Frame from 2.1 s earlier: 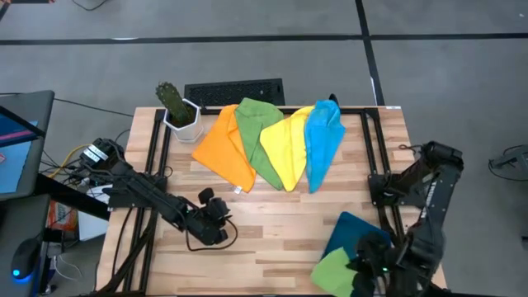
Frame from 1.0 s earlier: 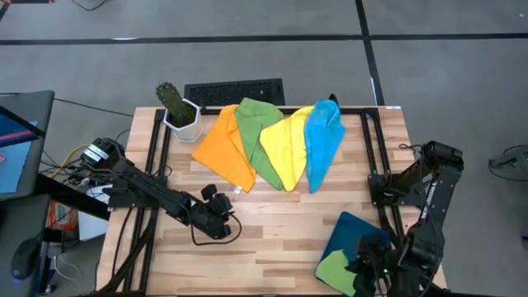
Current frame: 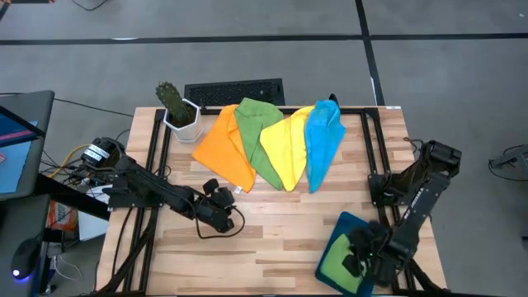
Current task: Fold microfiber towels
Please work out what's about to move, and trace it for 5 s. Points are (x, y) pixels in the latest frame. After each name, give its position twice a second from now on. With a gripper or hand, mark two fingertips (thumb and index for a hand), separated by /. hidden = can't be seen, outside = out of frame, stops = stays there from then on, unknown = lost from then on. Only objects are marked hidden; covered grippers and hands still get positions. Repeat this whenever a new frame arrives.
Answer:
folded light green towel: (343, 263) (346, 254) stops
black camera device: hidden hidden hidden hidden (343, 287) (334, 284) (331, 281) (329, 281) (327, 281) (327, 282) (321, 288)
human hand: outside outside outside outside (360, 295)/(364, 291) (354, 295)/(353, 283) (350, 293)/(346, 278) (349, 293)/(346, 278) (348, 292)/(344, 276) (348, 293)/(345, 280) (344, 295)/(345, 285)
robot's left gripper: (234, 201)/(235, 206) (234, 204)/(235, 208) (229, 177)/(230, 181) (222, 174)/(224, 179) (220, 169)/(222, 174) (219, 162)/(221, 166) stops
robot's right gripper: (349, 247)/(350, 246) (353, 233)/(359, 226) (331, 179)/(341, 173) (315, 133)/(322, 124) (322, 134)/(323, 125) (317, 134)/(318, 126) (314, 131)/(314, 123) (315, 130)/(315, 126) (315, 133)/(314, 125) (315, 131)/(315, 127) (314, 131)/(314, 131)

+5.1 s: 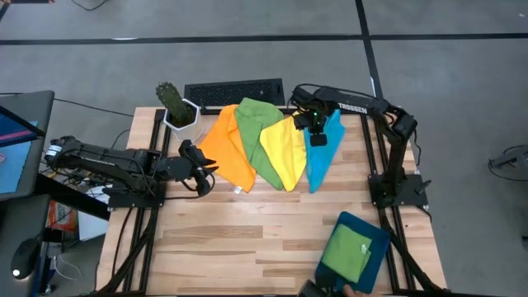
human hand: (343, 295)/(345, 285) (341, 294)/(340, 281) (339, 293)/(335, 277) (340, 294)/(336, 280) (340, 295)/(337, 284) (341, 295)/(338, 287) outside outside outside outside outside
robot's left gripper: (216, 163)/(219, 167) (216, 159)/(218, 163) (215, 155)/(217, 159) (214, 153)/(217, 157) (214, 153)/(217, 157) (214, 153)/(216, 158) (215, 157)/(217, 161) (215, 158)/(217, 162) (215, 157)/(218, 162) (215, 158)/(218, 162) (219, 160)/(221, 164)
robot's right gripper: (313, 131)/(313, 130) (321, 134)/(315, 125) (321, 134)/(314, 125) (316, 133)/(311, 125) (316, 131)/(312, 127) (316, 133)/(316, 132) (314, 153)/(307, 147) (322, 158)/(315, 153) (317, 160)/(310, 155) (320, 162)/(315, 159) (318, 161)/(317, 160)

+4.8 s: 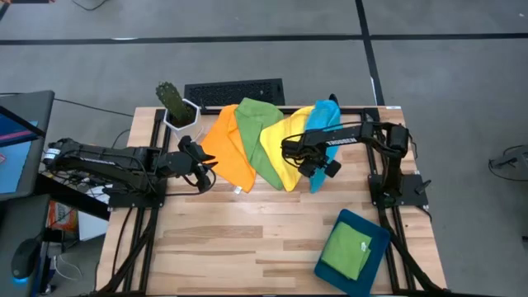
blue microfiber towel: (322, 142) (317, 143) (307, 145) (297, 143) (294, 143) (293, 143) (291, 146) (288, 151) (279, 170) (269, 189) (266, 195)
robot's left gripper: (216, 158)/(218, 162) (232, 170)/(234, 175) (254, 179)/(256, 185) (271, 184)/(273, 190) (269, 178)/(271, 184) (269, 175)/(271, 181) (268, 174)/(270, 180) (267, 197)/(267, 197) (245, 237)/(245, 237) (223, 237)/(223, 237) (218, 228)/(218, 228)
robot's right gripper: (320, 162)/(320, 161) (304, 163)/(304, 163) (285, 168)/(284, 167) (274, 161)/(274, 161) (273, 162)/(273, 161) (270, 163)/(270, 162) (264, 162)/(264, 161) (267, 164)/(267, 162) (267, 176)/(264, 169) (251, 188)/(246, 179) (249, 197)/(243, 189)

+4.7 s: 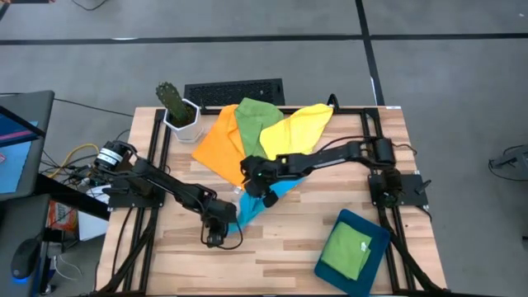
robot's left gripper: (220, 234)/(220, 234) (218, 225)/(218, 225) (213, 218)/(213, 218) (211, 217)/(211, 217) (211, 217)/(211, 217) (212, 213)/(212, 213) (212, 205)/(212, 205) (210, 204)/(210, 204) (211, 204)/(211, 204) (212, 204)/(212, 204) (215, 210)/(215, 210)
robot's right gripper: (247, 194)/(241, 185) (251, 197)/(248, 193) (248, 192)/(247, 191) (246, 205)/(238, 198) (247, 209)/(241, 204) (252, 201)/(251, 200) (275, 233)/(274, 231) (278, 225)/(276, 217) (273, 235)/(272, 222) (276, 232)/(276, 224) (278, 220)/(278, 219)

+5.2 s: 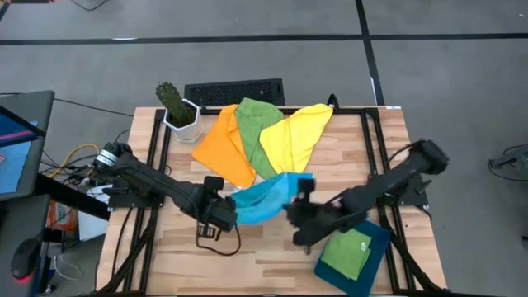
blue microfiber towel: (269, 197) (271, 171) (260, 120) (258, 149) (257, 177) (255, 205) (255, 203) (255, 201) stops
robot's left gripper: (215, 205)/(215, 205) (219, 148)/(219, 148) (210, 100)/(210, 100) (212, 194)/(212, 194) (211, 242)/(211, 242) (218, 215)/(218, 215) (219, 204)/(219, 204) (222, 192)/(222, 192) (224, 190)/(224, 190) (224, 184)/(225, 190) (225, 186)/(226, 195)
robot's right gripper: (284, 203)/(284, 202) (303, 134)/(304, 134) (305, 105)/(305, 105) (298, 206)/(298, 205) (295, 240)/(295, 239) (289, 206)/(289, 205) (286, 195)/(287, 194) (289, 186)/(289, 184) (287, 185)/(288, 182) (287, 180)/(289, 176) (285, 185)/(289, 176)

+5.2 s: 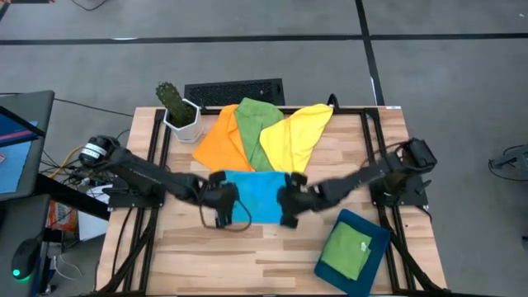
robot's left gripper: (234, 201)/(235, 210) (225, 211)/(226, 212) (219, 219)/(220, 219) (221, 226)/(221, 226) (223, 215)/(223, 215) (221, 227)/(221, 227) (226, 216)/(226, 216) (225, 220)/(225, 221) stops
robot's right gripper: (277, 208)/(279, 199) (281, 211)/(281, 211) (281, 216)/(281, 215) (280, 217)/(280, 216) (279, 222)/(280, 221) (280, 225)/(280, 224) (279, 223)/(280, 221) (281, 225)/(281, 224) (287, 224)/(288, 223) stops

